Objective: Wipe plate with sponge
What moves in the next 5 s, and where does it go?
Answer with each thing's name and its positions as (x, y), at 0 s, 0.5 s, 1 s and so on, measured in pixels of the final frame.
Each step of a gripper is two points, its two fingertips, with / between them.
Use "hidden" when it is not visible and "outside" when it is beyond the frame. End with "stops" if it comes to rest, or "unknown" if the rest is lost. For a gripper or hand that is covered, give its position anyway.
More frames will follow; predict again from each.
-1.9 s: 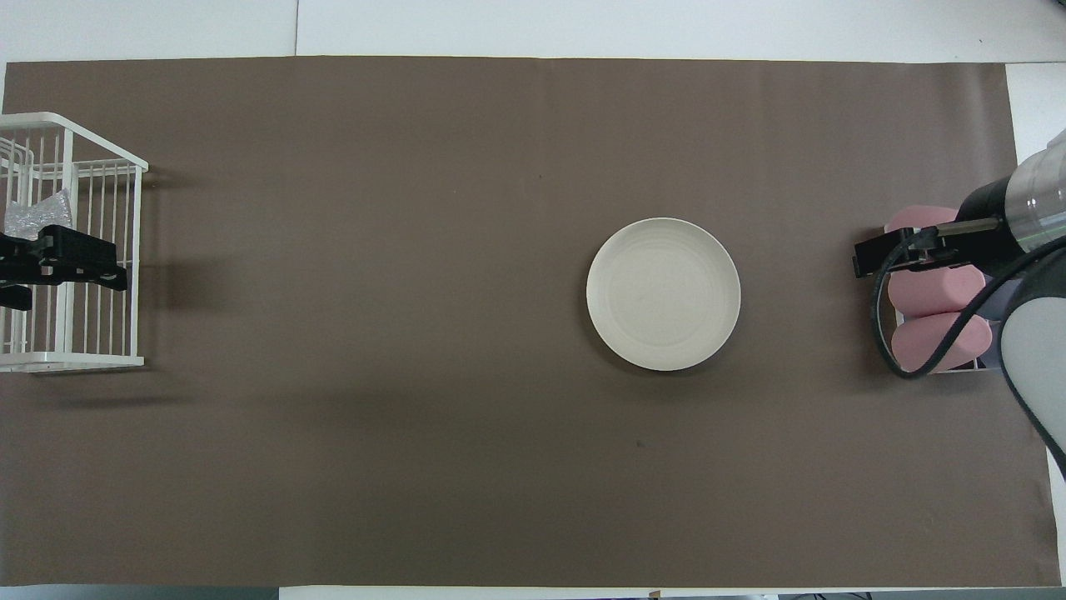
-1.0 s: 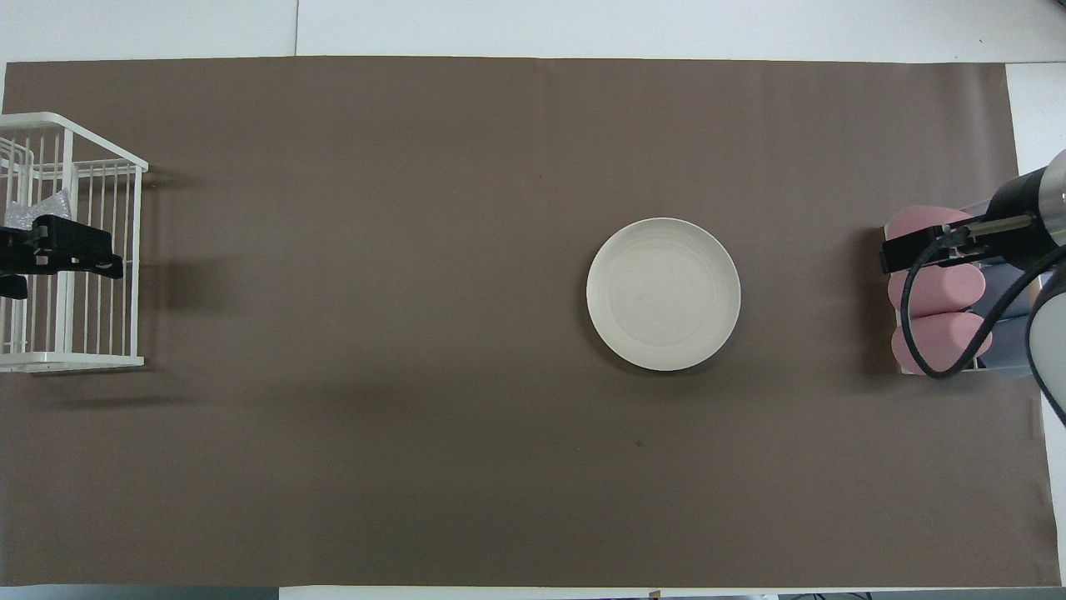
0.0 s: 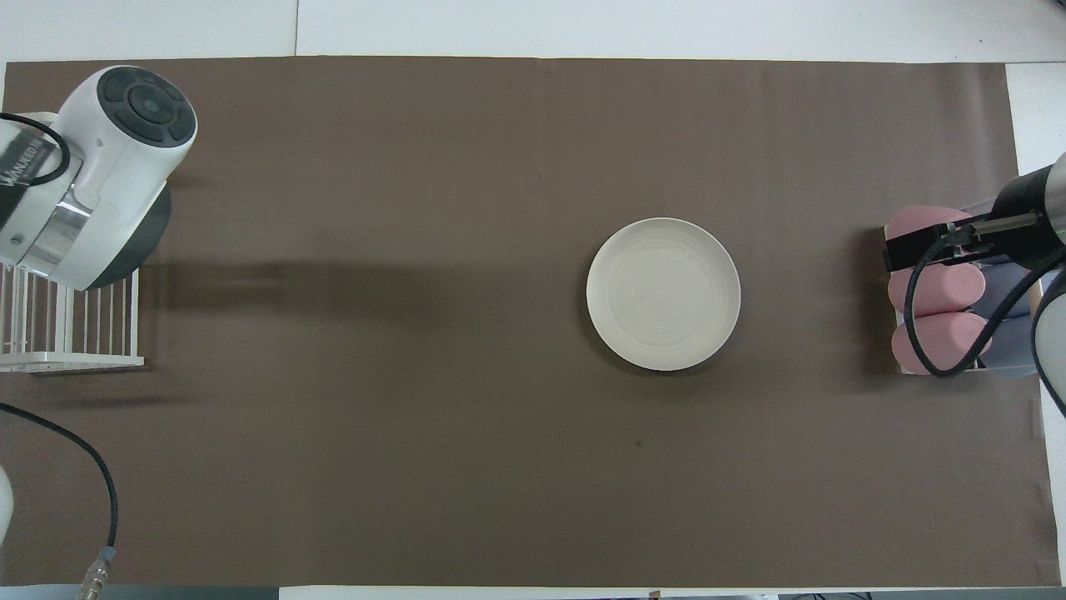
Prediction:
silver mesh sponge: hidden hidden hidden (49, 234) (158, 241) (275, 300) (376, 368) (395, 390) stops
robot's left gripper: (91, 215)/outside (87, 214)/(4, 209) (44, 214)/(37, 214) (47, 212)/(41, 213) (136, 208)/(133, 211) (247, 266)/(246, 268) (358, 346)/(358, 348) (374, 369)/(374, 370) (374, 374)/(374, 375) stops
robot's right gripper: (980, 244)/(891, 258) (979, 255)/(886, 249) (954, 278)/(870, 237) (839, 324)/(780, 251) (724, 374)/(686, 288) (578, 401)/(567, 309) (428, 421)/(436, 332) (407, 449)/(407, 367) (414, 441)/(409, 361) (410, 410)/(407, 381) (410, 397)/(409, 390)

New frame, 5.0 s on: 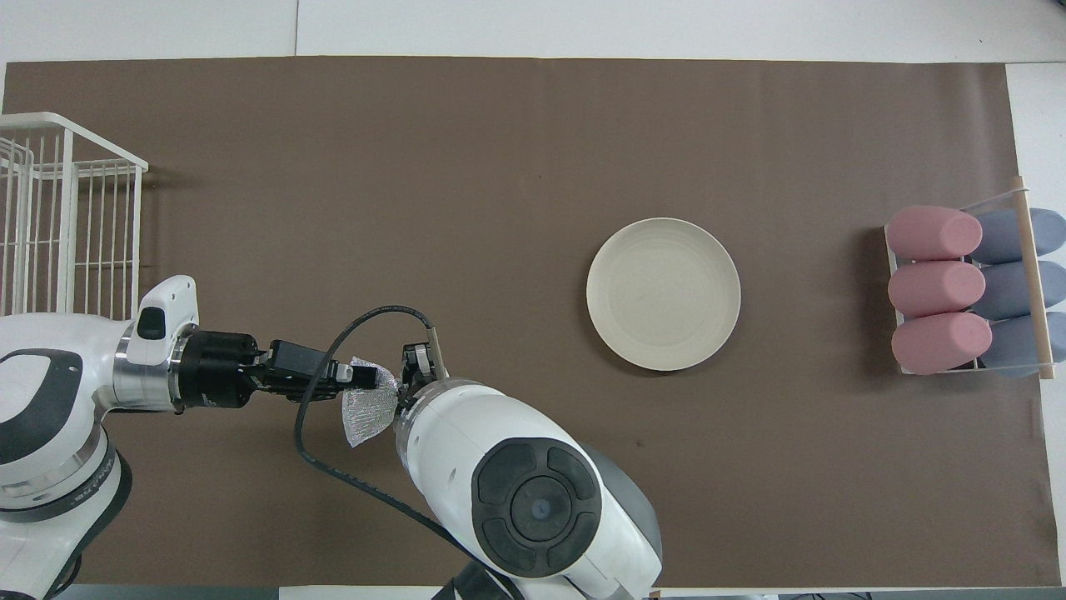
silver mesh sponge: (393, 397) (454, 382) (562, 349) (637, 346) (651, 338) (667, 320) (651, 320) (650, 320) (669, 312) (642, 323) (631, 326)
robot's left gripper: (374, 377)/(375, 380) (361, 367)/(367, 389) (358, 367)/(361, 390) (347, 369)/(331, 385) (301, 361)/(271, 370) (297, 353)/(264, 361) stops
robot's right gripper: (410, 398)/(409, 391) (460, 384)/(457, 378) (597, 324)/(593, 319) (648, 332)/(645, 328) (658, 322)/(655, 318) (693, 292)/(690, 289) (659, 304)/(655, 301) (647, 309)/(644, 306) (692, 292)/(688, 288) (657, 305)/(653, 301) (645, 310)/(641, 307)

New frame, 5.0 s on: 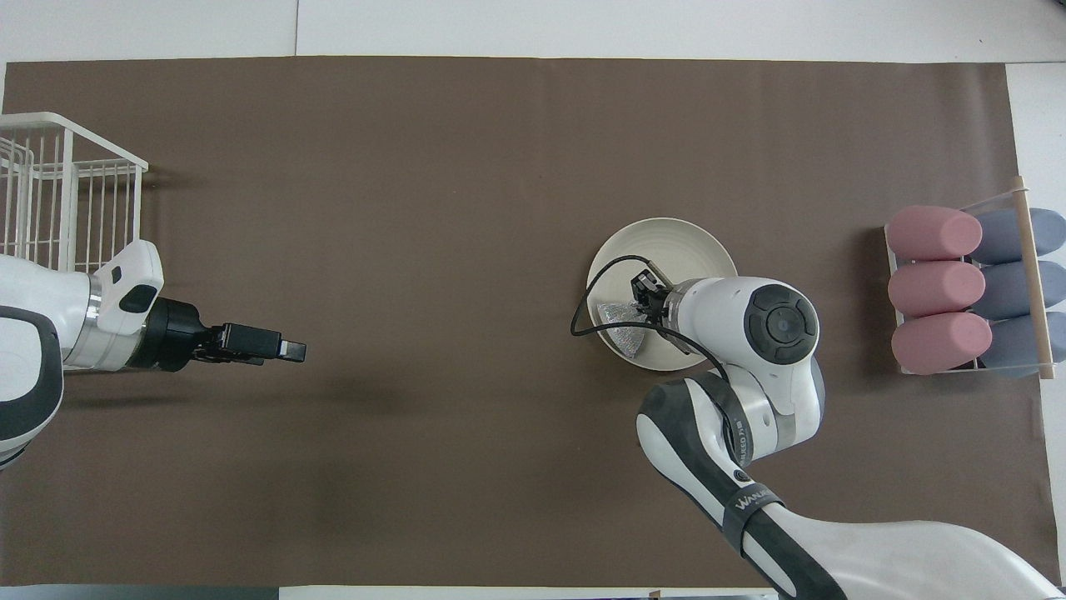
silver mesh sponge: (630, 327) (621, 324) (578, 311) (532, 316) (474, 358) (445, 392) (445, 393) (445, 393) (445, 394) (442, 394) (420, 391)
robot's left gripper: (300, 352)/(263, 356) (300, 352)/(262, 356) (301, 349)/(263, 356) (325, 322)/(303, 341) (380, 318)/(374, 344) (396, 348)/(396, 374) (397, 358)/(397, 383) (425, 373)/(421, 391) (428, 382)/(428, 383) (425, 381)/(425, 382) (405, 379)/(404, 380)
robot's right gripper: (644, 311)/(641, 307) (634, 310)/(631, 306) (603, 292)/(601, 287) (553, 300)/(551, 293) (495, 360)/(493, 353) (466, 390)/(465, 383) (466, 390)/(465, 383) (466, 390)/(465, 383) (466, 390)/(465, 383) (488, 406)/(472, 352) (641, 356)/(580, 293)

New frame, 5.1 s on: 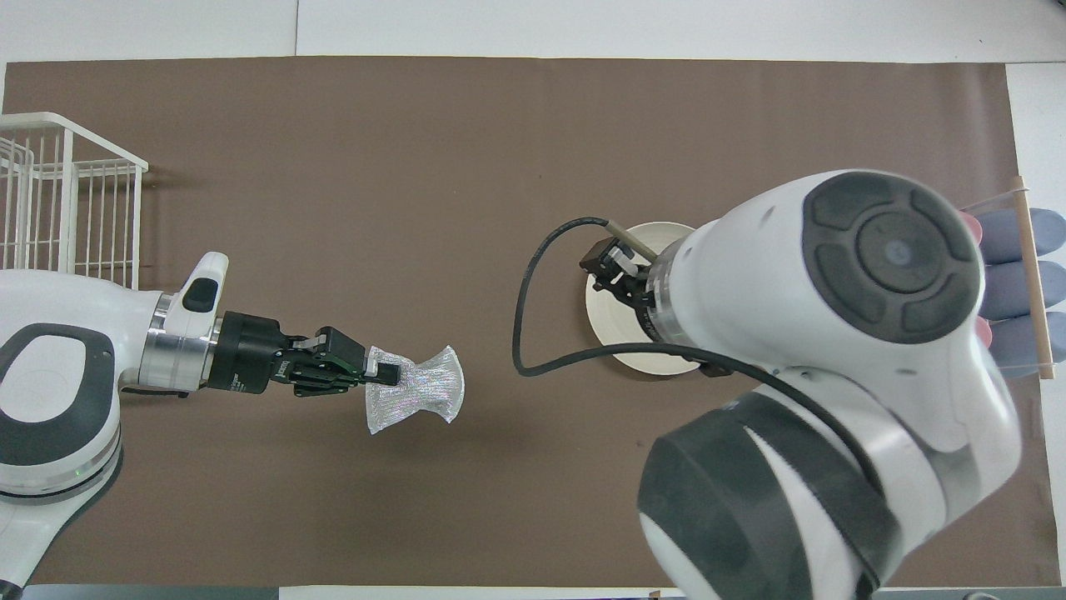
silver mesh sponge: (415, 390) (353, 355) (267, 324) (145, 320) hidden (16, 257) (32, 243) (41, 243) stops
robot's left gripper: (393, 374)/(392, 376) (345, 341)/(342, 343) (266, 309)/(262, 310) (147, 299)/(142, 300) (52, 265)/(47, 265) (24, 241)/(19, 240) (26, 222)/(22, 222) (47, 230)/(43, 230) (48, 229)/(43, 229) (79, 228)/(17, 225) (92, 226)/(10, 222)
robot's right gripper: (679, 336)/(612, 279) (869, 266)/(787, 242) (929, 269)/(846, 271) (964, 265)/(876, 273) (976, 270)/(889, 279) (990, 269)/(903, 278) (1020, 266)/(933, 274) stops

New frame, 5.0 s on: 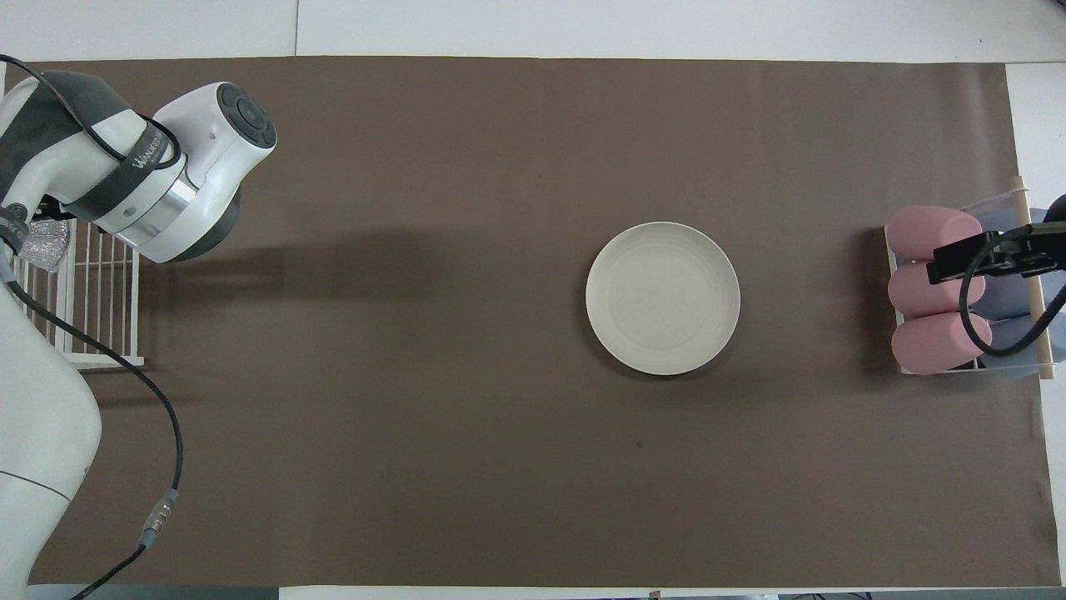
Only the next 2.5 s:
robot's left gripper: (92, 226)/(10, 222) (101, 216)/(10, 224) (70, 219)/outside (98, 286)/outside (145, 276)/(58, 300) (133, 273)/(42, 296)

